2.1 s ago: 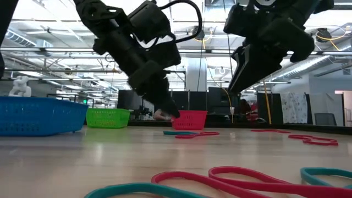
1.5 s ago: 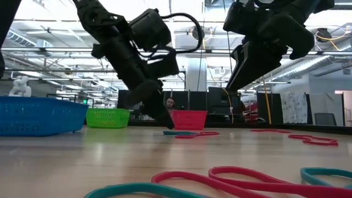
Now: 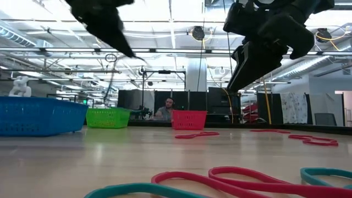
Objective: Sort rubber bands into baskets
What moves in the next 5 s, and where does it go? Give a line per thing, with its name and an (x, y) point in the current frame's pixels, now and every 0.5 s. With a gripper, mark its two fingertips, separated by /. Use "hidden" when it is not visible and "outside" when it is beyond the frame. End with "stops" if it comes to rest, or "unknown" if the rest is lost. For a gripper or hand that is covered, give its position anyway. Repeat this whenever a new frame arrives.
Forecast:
teal rubber band: (127, 86) (98, 82) (68, 78) (53, 87) hidden hidden hidden hidden hidden hidden hidden
teal rubber band: (225, 188) (225, 188) (225, 188) (225, 188) (225, 188) (225, 188) (225, 188) (225, 189) (225, 191) (234, 174) (277, 83)
red rubber band: (252, 184) (252, 184) (252, 184) (252, 184) (252, 184) (252, 184) (252, 184) (252, 183) (253, 183) (252, 173) (247, 125)
robot's left gripper: (133, 56)/(133, 56) (92, 44)/(92, 44) (69, 51)/(69, 51) (55, 67)/(55, 67) (55, 75)/(51, 76) (83, 68)/(80, 68) (139, 8)/outside outside outside outside outside
robot's right gripper: (232, 92)/(229, 92) (228, 88)/(225, 88) (225, 86)/(223, 87) (225, 86)/(223, 87) (225, 86)/(223, 87) (220, 74)/(217, 78) outside/(280, 5) outside/(293, 46) outside/(298, 172) outside outside

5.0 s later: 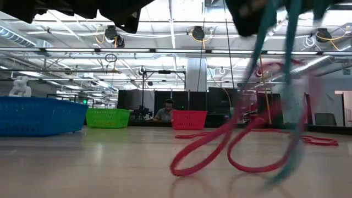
teal rubber band: (277, 83) (229, 65) (192, 52) (201, 61) (195, 70) (183, 68) (173, 84) (137, 94) (88, 93) (40, 92) (34, 95)
red rubber band: (247, 125) (282, 156) (309, 181) stops
robot's left gripper: outside outside (177, 19)/(169, 5) (186, 26)/(180, 13) (185, 34)/(179, 22) (185, 49)/(182, 43) (183, 50)/(182, 50) (129, 54)/(129, 54) (69, 54)/(69, 53) (35, 75)/(35, 75) (36, 82)/(36, 81)
robot's right gripper: outside outside outside (203, 8)/(203, 8) (195, 24)/(194, 24) (195, 23)/(195, 23) (196, 24)/(193, 27) (213, 62)/(203, 61) (214, 97)/(208, 94) (220, 106)/(215, 103) (220, 106)/(215, 103)

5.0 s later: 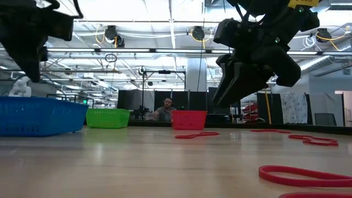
red rubber band: (197, 135) (197, 135) (197, 135) (197, 135) (197, 135) (197, 135) (197, 135) (189, 102) (186, 95) (183, 97) (184, 101)
robot's left gripper: (36, 82)/(36, 81) (53, 82)/(50, 78) (121, 48)/(120, 43) (181, 78)/(184, 74) (201, 128)/(208, 129) (185, 138)/(191, 141) (192, 139)/(192, 139) (184, 75)/(184, 75) (184, 71)/(184, 71) (183, 70)/(183, 70) (183, 79)/(183, 79)
robot's right gripper: (220, 106)/(215, 103) (220, 106)/(214, 103) (208, 97)/(204, 95) (227, 102)/(223, 100) (238, 105)/(233, 103) (244, 109)/(239, 106) (244, 109)/(238, 106) (244, 109)/(238, 106) (243, 108)/(237, 106) stops

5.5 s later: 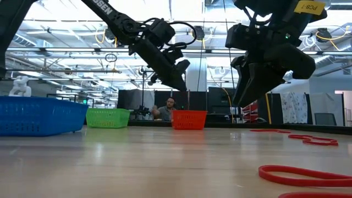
red rubber band: hidden hidden hidden hidden hidden hidden hidden hidden (267, 70) (247, 77) (242, 78)
robot's left gripper: (183, 89)/(185, 89) (171, 80)/(173, 78) (130, 54)/(126, 49) (166, 42)/(160, 38) (185, 34)/(182, 29) (183, 37)/(180, 33) (183, 39)/(181, 35) (220, 17)/(216, 8) (235, 48)/(235, 37) (231, 66)/(233, 58) (231, 67)/(232, 63)
robot's right gripper: (240, 107)/(235, 104) (242, 107)/(236, 105) (253, 105)/(246, 107) outside outside outside outside outside (250, 60)/(250, 60) (239, 64)/(239, 64) (239, 65)/(239, 65)

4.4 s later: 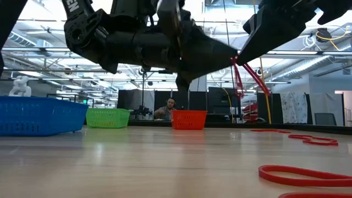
red rubber band: (248, 76) (243, 77) (233, 81) (209, 77) (191, 89) (181, 100) (181, 102) hidden hidden hidden hidden
robot's left gripper: (233, 61)/(234, 52) (231, 69)/(232, 63) (232, 64)/(232, 64) (212, 63)/(212, 63) (181, 85)/(181, 85) (179, 91)/(180, 91) (178, 93)/(182, 91) (178, 93)/(182, 91) (140, 62)/(140, 56) (13, 52)/outside outside
robot's right gripper: (238, 64)/(238, 64) (239, 65)/(239, 65) (240, 65)/(238, 65) (241, 68)/(237, 68) (244, 73)/(240, 71) (243, 72)/(239, 71) (243, 72)/(239, 71) (243, 72)/(239, 71) (244, 73)/(240, 72) (236, 85)/(231, 81) (231, 80)/(225, 77)

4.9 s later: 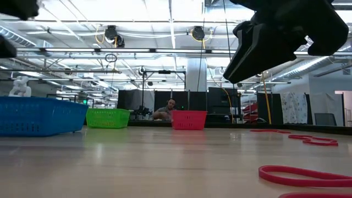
red rubber band: hidden hidden hidden (7, 59) (51, 20) (123, 55) (175, 98) (185, 108) hidden hidden hidden
robot's left gripper: outside outside outside outside outside (144, 38)/(144, 38) (176, 84)/(176, 84) (188, 101)/(188, 100) (184, 104)/(187, 102) (162, 66)/(164, 63) (82, 68)/(81, 66)

